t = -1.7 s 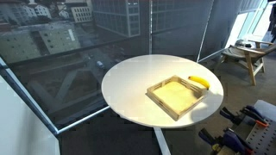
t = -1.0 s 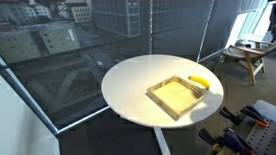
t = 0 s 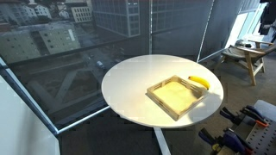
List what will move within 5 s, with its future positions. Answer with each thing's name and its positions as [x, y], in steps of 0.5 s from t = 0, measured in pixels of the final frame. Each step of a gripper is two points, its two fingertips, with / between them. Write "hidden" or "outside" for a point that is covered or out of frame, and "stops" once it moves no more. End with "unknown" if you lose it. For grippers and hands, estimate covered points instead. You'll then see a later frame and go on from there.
gripper: [262, 34]/[263, 36] [250, 34]/[249, 36] [242, 34]/[239, 37] [239, 34]/[233, 37] [235, 35]/[227, 37] [232, 36]/[223, 38] [229, 38]/[220, 40] [225, 40]/[215, 42] [220, 43]/[210, 45] [216, 46]/[207, 47] [215, 48]/[205, 50]

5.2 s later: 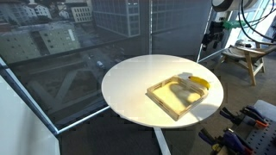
gripper: [214, 49]/[205, 51] [213, 52]/[204, 55] [214, 55]/[204, 57] [214, 54]/[204, 57] [214, 55]/[204, 57] [214, 55]/[204, 57] [212, 56]/[203, 58] [211, 58]/[202, 60] [209, 60]/[200, 62] [209, 61]/[200, 64] [208, 64]/[199, 67]

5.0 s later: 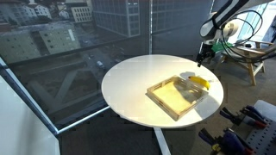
gripper: [208, 64]/[199, 67] [207, 67]/[198, 69] [207, 69]/[198, 72] [206, 71]/[198, 74] [205, 72]/[197, 75] [205, 71]/[198, 75] [205, 71]/[198, 75] [206, 73]/[200, 77] [206, 75]/[200, 79] stops

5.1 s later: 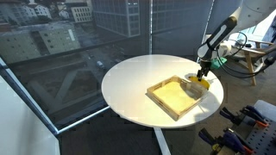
yellow banana: [200, 81] [200, 81] [200, 81] [201, 81] [201, 79] [201, 77] [201, 75] [202, 72] [203, 69] stops
gripper: [205, 76]/[200, 81] [206, 78]/[200, 82] [204, 80]/[201, 82] [204, 80]/[201, 82] [204, 78]/[201, 80] [204, 76]/[201, 78] [204, 74]/[201, 75] [205, 71]/[202, 72] [207, 68]/[204, 70] [207, 68]/[204, 70] [206, 67]/[202, 68]

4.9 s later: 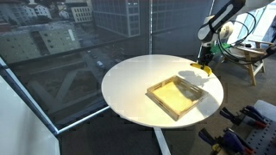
yellow banana: [202, 68] [202, 66] [198, 66] [195, 66] [192, 65] [192, 65] [192, 65] [192, 65] [189, 65] [188, 65] [187, 65]
gripper: [206, 67]/[203, 69] [206, 65]/[202, 67] [204, 64]/[200, 66] [199, 65]/[196, 67] [196, 65]/[193, 67] [196, 64]/[192, 66] [196, 65]/[192, 66] [196, 65]/[192, 67] [193, 65]/[190, 67] [191, 64]/[188, 66] [191, 64]/[188, 66]

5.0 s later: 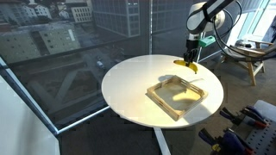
yellow banana: [187, 65] [188, 66] [188, 68] [187, 70] [186, 72] [185, 74] [186, 76] [187, 78] [187, 80] [186, 82] [185, 83]
gripper: [191, 64]/[188, 66] [192, 65]/[189, 67] [192, 67]/[189, 69] [190, 70]/[188, 72] [190, 71]/[188, 73] [189, 73]/[187, 76] [190, 76]/[188, 78] [192, 78]/[189, 80] [191, 79]/[188, 81] [191, 81]/[187, 83] [189, 81]/[185, 84]

